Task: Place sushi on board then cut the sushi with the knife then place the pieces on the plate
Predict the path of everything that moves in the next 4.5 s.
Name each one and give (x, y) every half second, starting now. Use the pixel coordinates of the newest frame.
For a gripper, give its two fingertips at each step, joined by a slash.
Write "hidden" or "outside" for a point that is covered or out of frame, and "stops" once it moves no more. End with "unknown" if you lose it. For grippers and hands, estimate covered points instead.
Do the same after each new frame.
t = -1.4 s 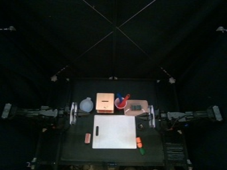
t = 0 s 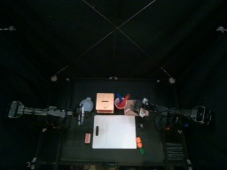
dark green sushi roll: (136, 108) (136, 108) (135, 108) (135, 108) (133, 112) (128, 119) (123, 124) (121, 125) (119, 126) (119, 126)
right gripper: (134, 104)/(131, 109) (135, 104)/(132, 109) (135, 105)/(133, 109) (135, 105)/(133, 109) (133, 110)/(131, 114) (128, 117)/(126, 121) (123, 121)/(121, 125) (122, 123)/(119, 126) (121, 124)/(118, 127) (121, 125)/(117, 127)

